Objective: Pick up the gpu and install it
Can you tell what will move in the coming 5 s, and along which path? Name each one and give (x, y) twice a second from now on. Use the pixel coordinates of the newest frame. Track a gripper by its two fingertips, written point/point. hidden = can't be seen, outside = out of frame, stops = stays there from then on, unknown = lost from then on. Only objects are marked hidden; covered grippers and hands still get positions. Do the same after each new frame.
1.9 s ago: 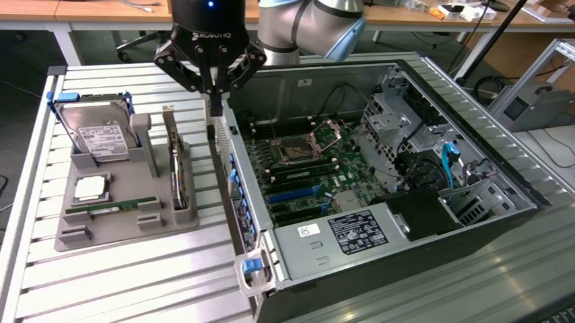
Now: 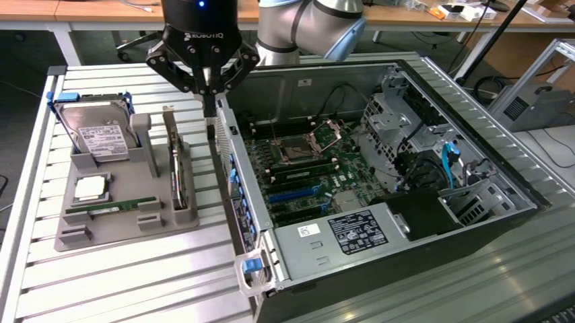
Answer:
gripper: (210, 112)/(210, 112) (208, 112)/(208, 112) (206, 112)/(206, 112) (205, 113)/(204, 113) (203, 113)/(203, 113) (202, 113)/(201, 113) (200, 113)/(199, 113) (198, 113)/(197, 114) (195, 114)/(194, 114) (192, 114)/(192, 114) (189, 114)/(189, 114)

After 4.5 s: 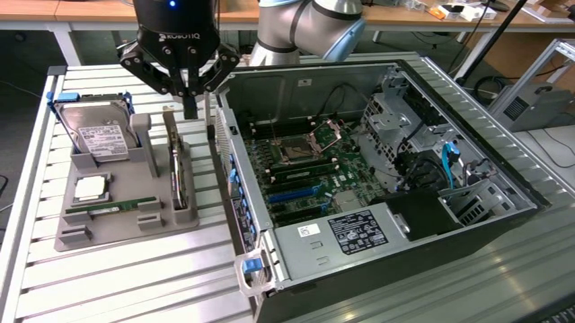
gripper: (192, 114)/(192, 114) (189, 114)/(189, 114) (187, 115)/(186, 115) (182, 115)/(182, 115) (179, 116)/(179, 116) (177, 116)/(177, 116) (175, 116)/(174, 116) (171, 117)/(171, 117) (170, 117)/(169, 117) stops

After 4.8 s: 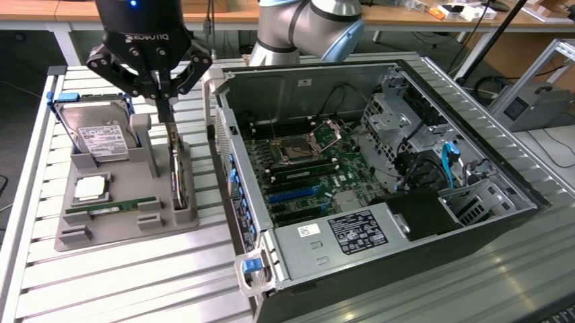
gripper: (167, 117)/(167, 117) (165, 118)/(164, 118) (161, 118)/(160, 118) (160, 118)/(159, 118) (160, 118)/(159, 118) (160, 118)/(159, 118) (168, 118)/(151, 119) (173, 117)/(146, 119) stops

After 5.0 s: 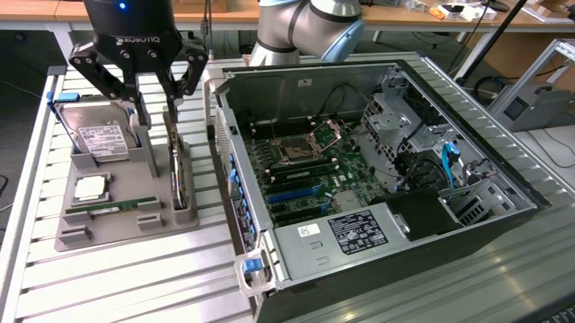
gripper: (173, 118)/(146, 120) (173, 119)/(146, 121) (173, 119)/(146, 121) (173, 121)/(147, 123) (174, 123)/(147, 125) (174, 123)/(147, 125) (174, 125)/(148, 127) (174, 126)/(148, 128) stops

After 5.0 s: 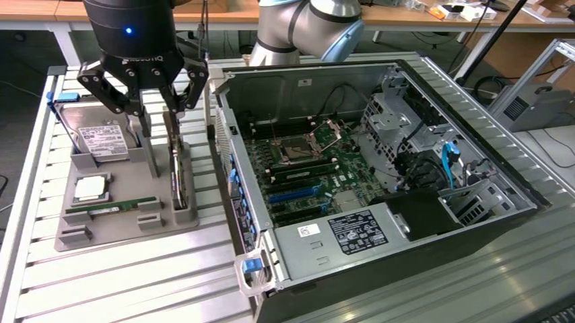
gripper: (175, 130)/(149, 132) (175, 130)/(149, 133) (175, 132)/(150, 134) (176, 133)/(150, 136) (176, 135)/(151, 137) (176, 136)/(151, 138) (176, 137)/(151, 139) stops

